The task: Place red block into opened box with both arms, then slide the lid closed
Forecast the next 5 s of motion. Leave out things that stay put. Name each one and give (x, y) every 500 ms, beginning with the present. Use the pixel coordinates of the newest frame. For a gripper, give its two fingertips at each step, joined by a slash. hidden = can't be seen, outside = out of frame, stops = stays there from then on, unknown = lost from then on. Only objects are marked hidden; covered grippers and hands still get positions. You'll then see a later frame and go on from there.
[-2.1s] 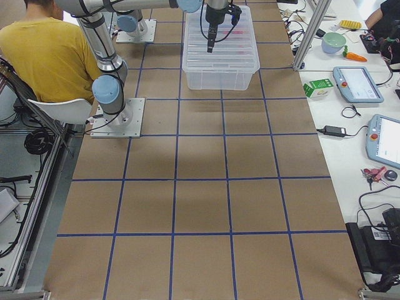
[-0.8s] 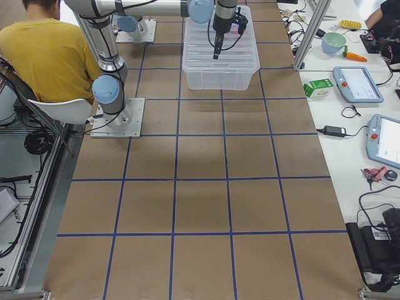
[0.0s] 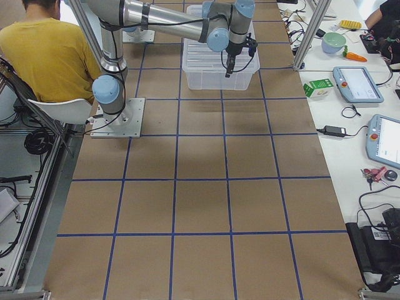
translucent ribbed box lid: (221, 37) (221, 38) (221, 40) (221, 43) (222, 48) (222, 52) (222, 55) stops
robot's left gripper: outside outside outside outside outside outside (221, 1)/(216, 6) (222, 7)/(217, 11) (220, 11)/(216, 14) (218, 14)/(215, 17) (220, 11)/(219, 12)
robot's right gripper: (228, 64)/(227, 76) (228, 67)/(227, 79) (227, 70)/(227, 82) (228, 74)/(228, 87) (230, 80)/(230, 94) (230, 86)/(231, 99) (230, 92)/(232, 106) (231, 94)/(233, 108) (231, 94)/(233, 108) (227, 82)/(229, 97) (220, 71)/(221, 85)

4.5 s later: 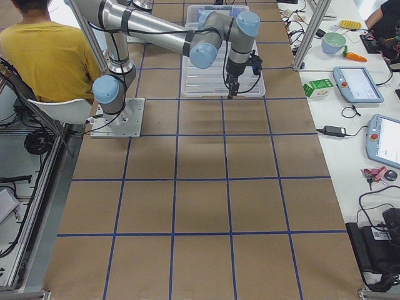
robot's left gripper: (218, 14)/(215, 17) (220, 12)/(219, 13) outside outside (215, 12)/(214, 15) (213, 21)/(212, 24) (213, 28)/(213, 30) (213, 31)/(212, 34) (213, 31)/(213, 34) (216, 22)/(216, 28) outside/(221, 7)
robot's right gripper: (228, 84)/(230, 98) (221, 71)/(222, 85) (218, 72)/(219, 86) (217, 74)/(218, 87) (216, 74)/(217, 88) stops

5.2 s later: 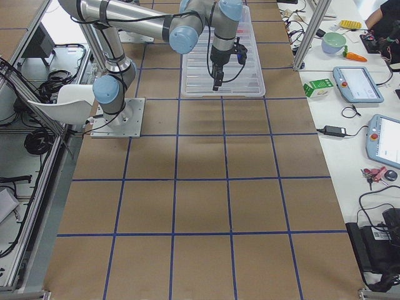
translucent ribbed box lid: (222, 58) (222, 58) (222, 58) (222, 58) (222, 56) (222, 53) (221, 46) (221, 41) (221, 37) stops
robot's left gripper: outside/(221, 1) outside outside outside stops
robot's right gripper: (214, 76)/(215, 90) (217, 80)/(218, 94) (222, 90)/(223, 104) (221, 100)/(222, 114) (220, 98)/(221, 113) (221, 93)/(221, 108) (222, 85)/(222, 98) (223, 78)/(222, 91) (223, 75)/(222, 88) stops

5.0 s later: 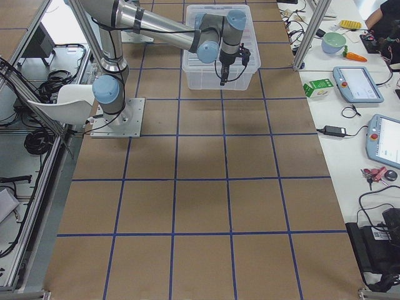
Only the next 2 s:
robot's right gripper: (223, 72)/(222, 85) (221, 64)/(220, 76) (215, 55)/(214, 67) (214, 52)/(213, 64) (213, 52)/(212, 64)

